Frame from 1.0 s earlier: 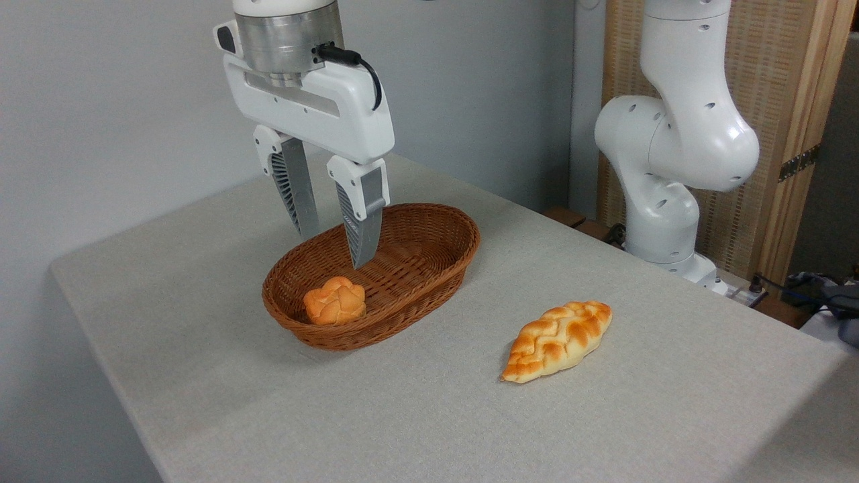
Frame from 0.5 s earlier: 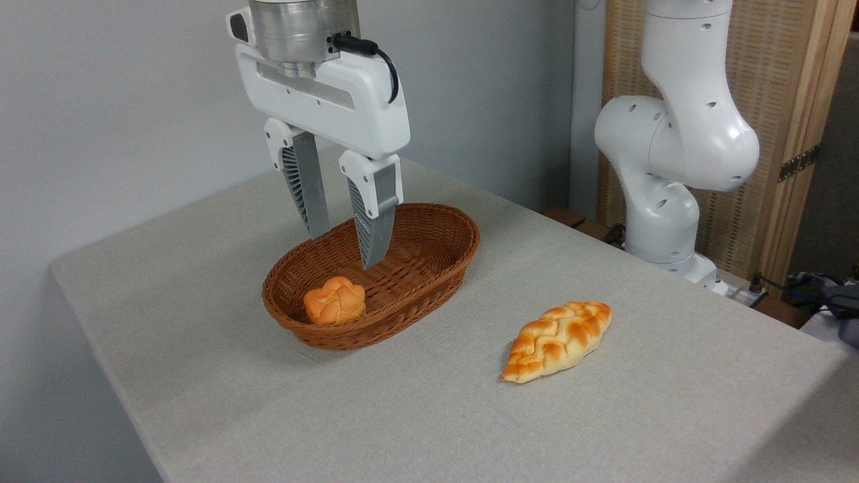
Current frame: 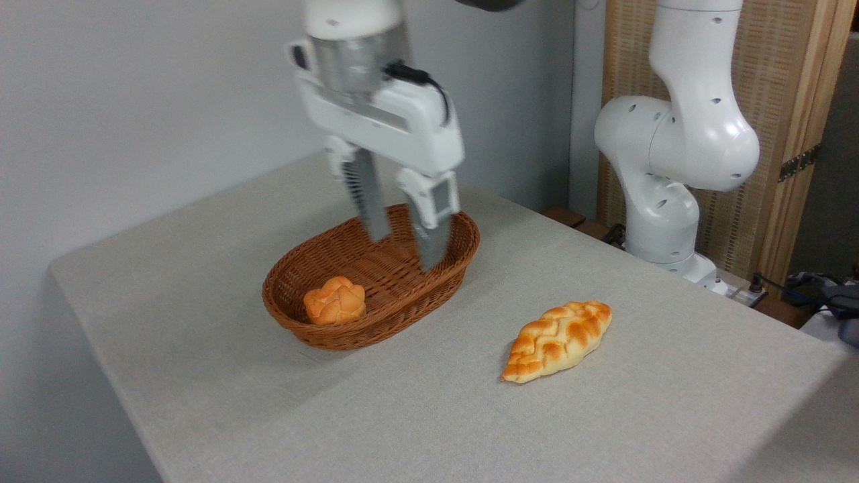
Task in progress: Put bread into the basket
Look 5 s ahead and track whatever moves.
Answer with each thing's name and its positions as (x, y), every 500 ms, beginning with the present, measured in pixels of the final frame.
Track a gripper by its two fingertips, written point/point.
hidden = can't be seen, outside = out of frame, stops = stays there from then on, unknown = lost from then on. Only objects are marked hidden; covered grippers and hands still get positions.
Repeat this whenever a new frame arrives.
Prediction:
braided bread loaf: (557, 341) (557, 341) (561, 339) (562, 341) (561, 341) (560, 341) (558, 341) (558, 341) (557, 339) (522, 323) (435, 258)
robot gripper: (378, 241)/(429, 270) (511, 271)/(561, 305) (545, 307)/(588, 339) (548, 309)/(589, 341) (552, 311)/(591, 343) (556, 314)/(592, 344) (560, 317)/(593, 346) (552, 325)/(582, 353) (548, 326)/(573, 350) (519, 309)/(538, 330) (432, 243)/(452, 262)

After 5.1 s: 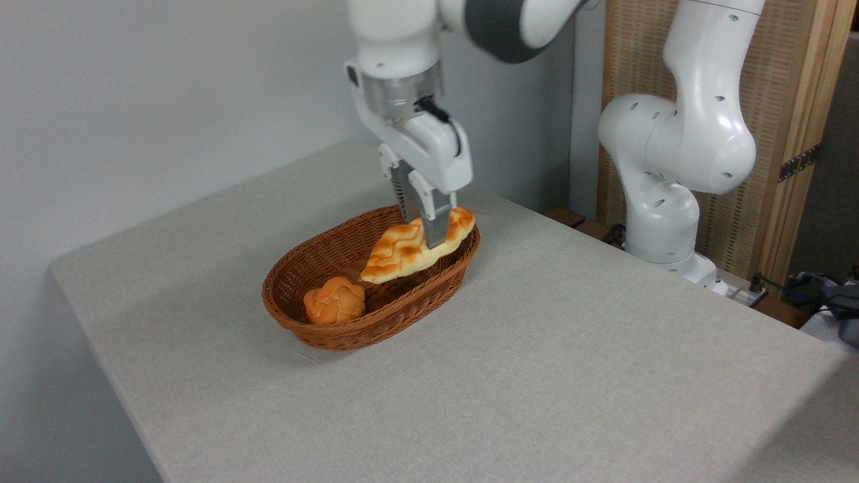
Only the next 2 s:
braided bread loaf: (417, 246) (413, 258) (408, 271) stops
robot gripper: (415, 229)/(435, 248) (403, 232)/(429, 255) (392, 234)/(424, 262) (366, 231)/(405, 260) (313, 225)/(362, 256)

